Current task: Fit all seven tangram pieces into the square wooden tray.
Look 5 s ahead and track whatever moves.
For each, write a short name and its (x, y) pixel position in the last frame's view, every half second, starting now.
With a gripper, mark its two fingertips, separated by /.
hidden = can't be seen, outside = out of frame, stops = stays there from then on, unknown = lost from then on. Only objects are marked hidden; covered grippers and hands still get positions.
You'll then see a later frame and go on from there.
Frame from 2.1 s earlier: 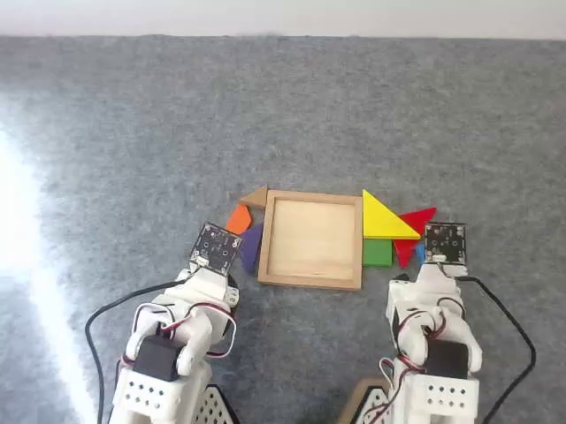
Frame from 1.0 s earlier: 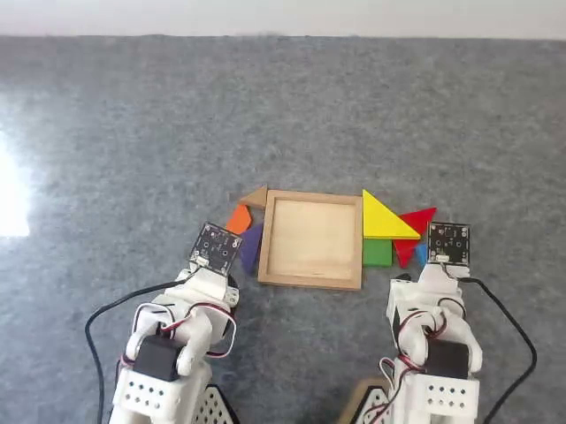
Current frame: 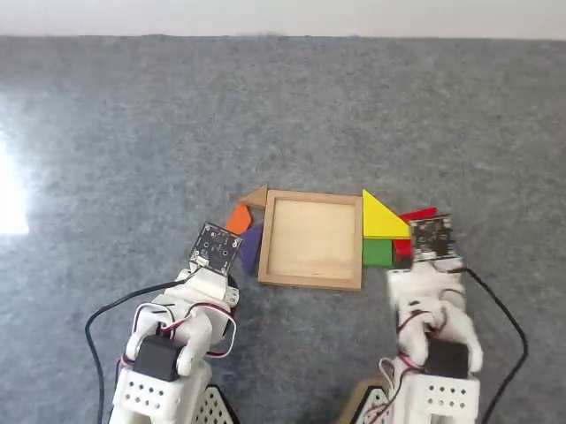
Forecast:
large red triangle: (410, 231) (410, 231) (410, 231) (410, 231) hidden hidden (410, 233) (414, 241) stops
green square: (378, 253) (378, 253) (378, 253) (378, 253) (378, 253) (377, 255) (376, 257) (378, 264) stops
right gripper: (417, 268)/(430, 266) (400, 250)/(414, 242) (383, 232)/(397, 218) (382, 229)/(402, 208) (375, 236)/(397, 210) (373, 237)/(396, 211) (372, 238)/(395, 212) (374, 245)/(396, 216) (376, 247)/(396, 216) (376, 243)/(398, 216) (378, 237)/(401, 212)

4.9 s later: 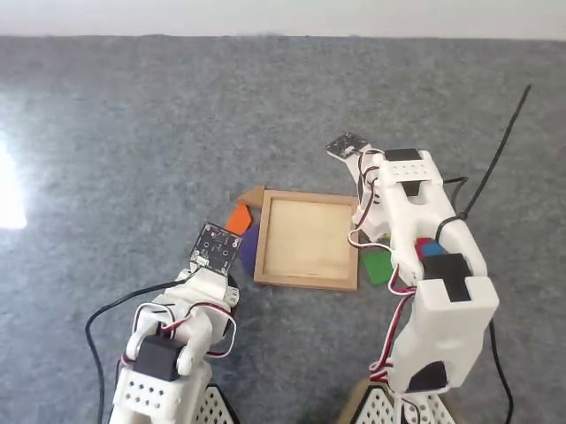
large yellow triangle: (390, 224) (394, 219) (406, 208) (404, 207) (405, 208) (405, 207) (403, 207) (404, 207) (405, 208) (408, 210) (411, 212)
large red triangle: (417, 239) (418, 238) (426, 242) stops
right gripper: (378, 238)/(401, 213) (382, 232)/(406, 209) (398, 223)/(423, 202) (387, 220)/(410, 197) (391, 222)/(413, 198) (391, 221)/(414, 198) (387, 219)/(411, 198) (385, 217)/(413, 199) (388, 218)/(413, 197) (391, 218)/(417, 198) (395, 225)/(416, 197)

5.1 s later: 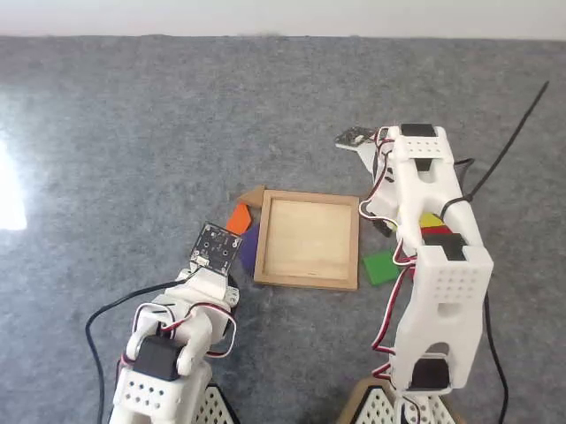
large yellow triangle: (412, 212) (412, 212) hidden hidden hidden (393, 216) (329, 215) (310, 219) hidden (307, 216) (307, 216)
large red triangle: (427, 244) (427, 244) (426, 246) (427, 246) (428, 248) (429, 258) stops
right gripper: (396, 228)/(415, 197) (398, 230)/(415, 200) (401, 231)/(419, 202) (402, 230)/(421, 202) (401, 229)/(421, 202) (383, 232)/(400, 203) (321, 233)/(333, 203) (306, 238)/(315, 208) (304, 237)/(314, 205) (302, 233)/(314, 199) (315, 221)/(333, 191)

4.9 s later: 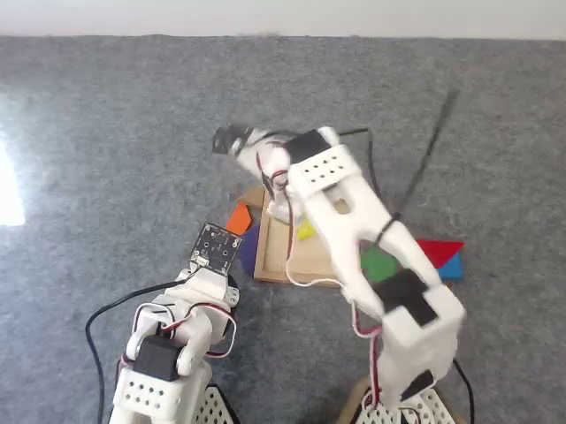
large red triangle: (429, 258) (429, 258) (429, 258) (429, 258) (429, 258) (427, 251) (423, 234) (420, 220) stops
small blue triangle: (451, 269) (451, 269) hidden hidden hidden hidden hidden hidden hidden (445, 222) (445, 222)
right gripper: (301, 217)/(317, 185) (374, 235)/(398, 211) (409, 258)/(443, 252) (415, 260)/(450, 265) (413, 255)/(448, 262) (408, 242)/(443, 252) (406, 226)/(439, 239) (403, 213)/(435, 229) (403, 208)/(433, 227) stops

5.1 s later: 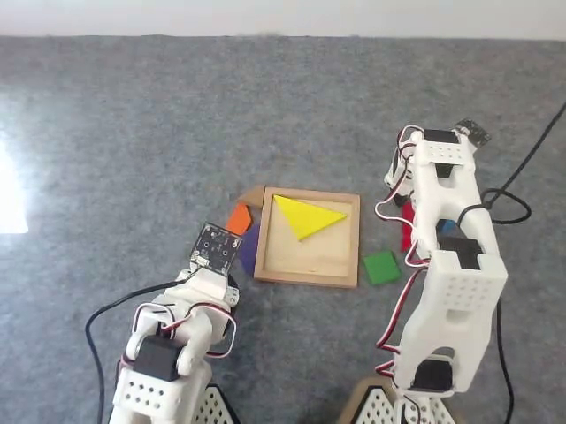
large red triangle: (420, 216) (389, 205) (335, 208) (310, 231) (295, 238) (292, 240) (279, 236) stops
right gripper: (404, 206)/(432, 224) (376, 203)/(406, 197) (325, 220)/(344, 195) (310, 246)/(309, 216) (306, 251)/(287, 224) (306, 249)/(279, 230) (296, 241)/(266, 229) (300, 242)/(264, 228) (306, 217)/(295, 203) (313, 192)/(327, 177) (293, 212)/(309, 200)

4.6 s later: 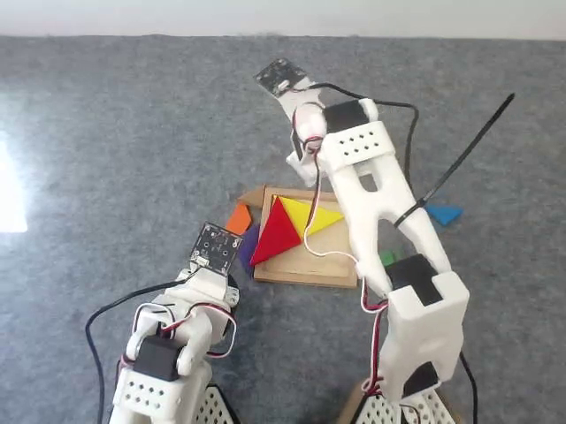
right gripper: (314, 187)/(333, 172) (288, 218)/(303, 207) (263, 249)/(272, 241) (256, 257)/(264, 251) (256, 261)/(264, 255) (259, 262)/(267, 255) (281, 242)/(289, 235) (313, 236)/(322, 230) (327, 240)/(336, 233) (327, 244)/(336, 237) (330, 237)/(339, 232)

